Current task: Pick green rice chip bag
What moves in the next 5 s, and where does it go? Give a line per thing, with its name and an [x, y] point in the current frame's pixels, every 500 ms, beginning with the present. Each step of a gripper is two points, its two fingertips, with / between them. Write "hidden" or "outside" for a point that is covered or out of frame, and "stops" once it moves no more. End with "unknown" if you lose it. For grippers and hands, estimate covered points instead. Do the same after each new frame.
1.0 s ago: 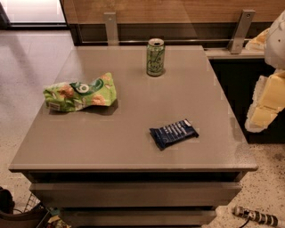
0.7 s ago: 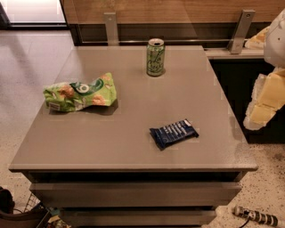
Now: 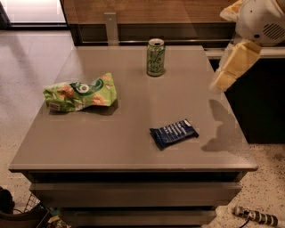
green rice chip bag: [81, 94] [81, 94] [81, 94] [81, 94] [81, 94] [81, 94] [81, 94] [79, 95] [73, 95] stops
robot gripper: [215, 90]/[221, 15] [173, 60]/[183, 0] [138, 45]/[145, 0] [116, 56]/[128, 10] [109, 61]/[122, 14] [101, 68]/[112, 26] [90, 83]/[99, 45] [78, 98]/[87, 63] [66, 109]/[78, 74] [61, 110]/[72, 72] [60, 110]/[70, 72]

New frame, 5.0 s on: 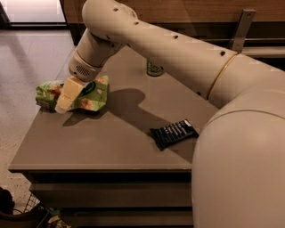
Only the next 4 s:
green rice chip bag: [73, 95] [72, 94] [69, 95] [67, 95] [67, 95] [67, 94] [68, 89] [68, 84] [71, 72]
robot gripper: [60, 110]/[70, 72] [60, 113]/[71, 79] [61, 110]/[69, 87] [63, 106]/[67, 94] [62, 105]/[67, 95] [63, 103]/[67, 94] [64, 98]/[68, 89] [65, 93]/[68, 84] [68, 81]/[72, 73]

